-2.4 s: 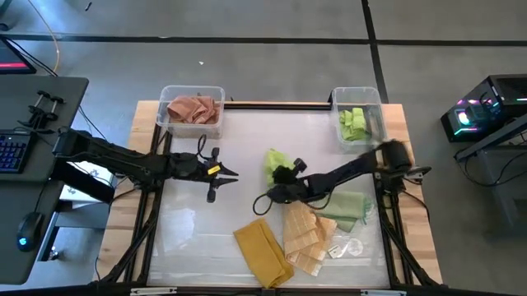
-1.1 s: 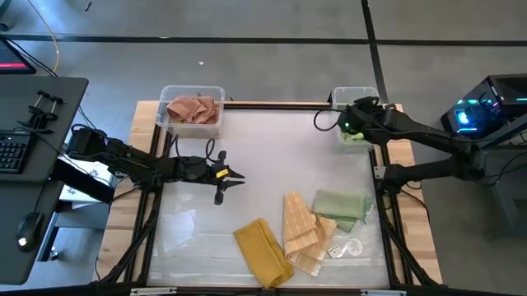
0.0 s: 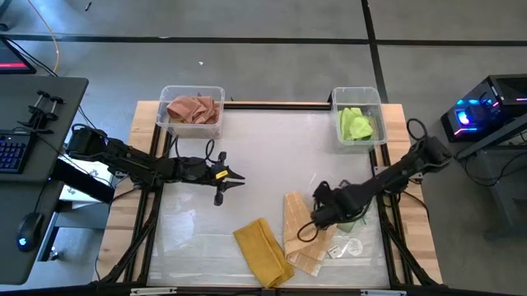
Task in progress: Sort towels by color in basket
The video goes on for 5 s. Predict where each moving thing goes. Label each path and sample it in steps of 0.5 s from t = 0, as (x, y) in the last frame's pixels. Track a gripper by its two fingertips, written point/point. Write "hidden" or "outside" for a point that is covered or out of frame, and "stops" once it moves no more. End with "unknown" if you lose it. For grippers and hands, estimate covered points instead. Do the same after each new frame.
pale green towel: (340, 209) (343, 210) (348, 173) (353, 136) (358, 99) (357, 112) (357, 120) stops
robot's right gripper: (323, 208)/(330, 200) (323, 205)/(328, 198) (311, 181)/(312, 180) (331, 131)/(331, 130) (377, 84)/(377, 84) (367, 97)/(367, 97) (361, 112)/(362, 112) (345, 120)/(353, 117) (355, 111)/(363, 109) (345, 114)/(351, 112) (332, 114)/(338, 112)

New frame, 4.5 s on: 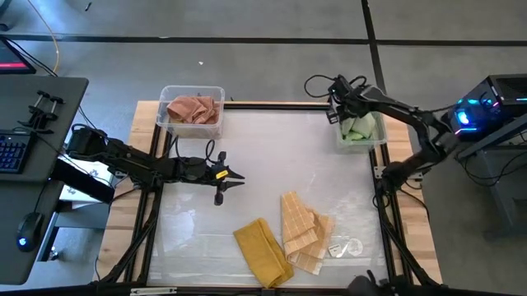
peach checked towel: (306, 234) (306, 234) (306, 234) (306, 234) (301, 233) (276, 202) (263, 194) (255, 193) (252, 193) (250, 181) (220, 127)
robot's left gripper: (245, 179)/(245, 183) (245, 179)/(245, 183) (246, 178)/(246, 181) (246, 174)/(246, 178) (246, 175)/(246, 179) (245, 188)/(244, 192) (246, 187)/(244, 195) (249, 166)/(247, 179) (250, 177)/(247, 188) (247, 185)/(247, 186) (206, 107)/(206, 107)
robot's right gripper: (345, 114)/(351, 112) (332, 114)/(338, 112) (293, 193)/(293, 186) (281, 209)/(282, 199) (299, 222)/(300, 212) (273, 186)/(273, 185) (252, 163)/(252, 163) (249, 179)/(249, 178) (249, 180)/(249, 179) (251, 166)/(254, 160) (261, 167)/(265, 160)

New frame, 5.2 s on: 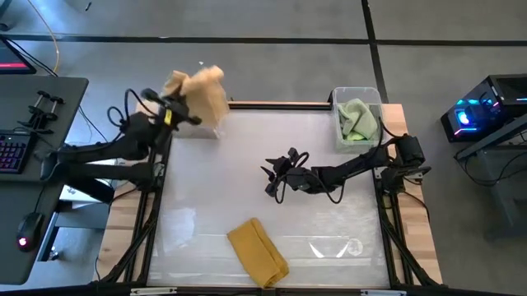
peach checked towel: (200, 98) (195, 97) (195, 103) (192, 100) (194, 104) (193, 107) (193, 108) (192, 110) stops
robot's left gripper: (185, 84)/(185, 84) (184, 87)/(185, 87) (185, 92)/(190, 96) (180, 82)/(187, 87) (202, 108)/(202, 108) (196, 107)/(197, 107) (197, 72)/(197, 72) (197, 90)/(197, 90) (197, 95)/(197, 95) (199, 107)/(199, 107) (182, 89)/(182, 89)

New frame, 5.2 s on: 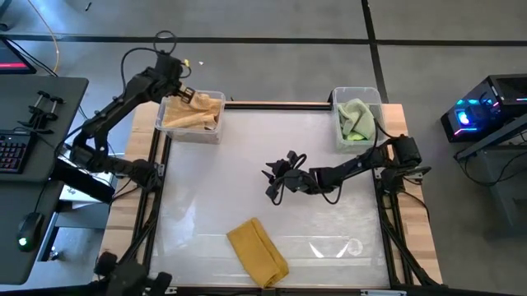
mustard yellow towel: (258, 252) (258, 252) (258, 252) (258, 252) (258, 252) (258, 252) (257, 247) (252, 218) (248, 182) stops
robot's left gripper: (174, 84)/(174, 84) (182, 95)/(182, 95) (187, 101)/(187, 101) (192, 107)/(192, 107) (190, 104)/(190, 104) (211, 125)/(211, 125) (229, 164)/(229, 164) (227, 163)/(227, 163) (228, 167)/(228, 167) (230, 175)/(230, 178) (240, 174)/(240, 185)
robot's right gripper: (262, 171)/(266, 165) (261, 170)/(264, 165) (261, 170)/(265, 165) (261, 171)/(265, 165) (261, 173)/(264, 167) (255, 213)/(253, 206) (252, 223)/(249, 218) (258, 188)/(258, 187) (270, 163)/(271, 160) (253, 187)/(253, 178) (253, 182)/(253, 181)

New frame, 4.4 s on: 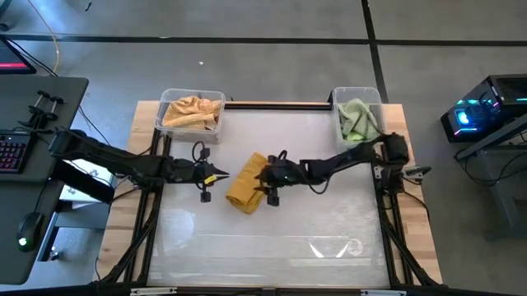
mustard yellow towel: (249, 183) (245, 185) (242, 186) (237, 181) (223, 151) (209, 121) (201, 104) stops
robot's left gripper: (229, 175)/(229, 176) (239, 174)/(239, 184) (243, 176)/(242, 189) (243, 181)/(242, 191) (236, 163)/(236, 164) (191, 88)/(191, 88) (195, 108)/(198, 112) (185, 96)/(193, 107) (202, 110)/(203, 111) (189, 98)/(196, 106) (184, 95)/(192, 102)
robot's right gripper: (255, 187)/(255, 178) (251, 185)/(252, 181) (240, 184)/(240, 183) (237, 190)/(237, 188) (258, 175)/(259, 171) (273, 175)/(274, 172) (274, 176)/(275, 173) (275, 176)/(277, 173) stops

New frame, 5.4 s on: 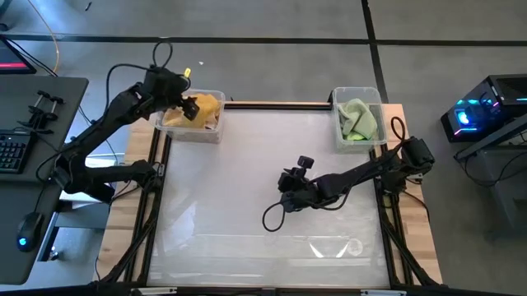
robot's left gripper: (185, 89)/(195, 98) (198, 114)/(202, 118) (199, 108)/(203, 112) (195, 106)/(199, 113) (195, 131)/(196, 138) (204, 150)/(203, 158) (210, 159)/(209, 166) (209, 168)/(209, 169) (208, 164)/(208, 164) stops
robot's right gripper: (283, 173)/(284, 169) (283, 173)/(285, 169) (283, 173)/(285, 170) (283, 176)/(283, 173) (323, 162)/(323, 162) (335, 179)/(335, 179) (337, 178)/(337, 178) (334, 177)/(334, 177) (334, 179)/(334, 179) (333, 177)/(333, 177) (331, 172)/(331, 172)

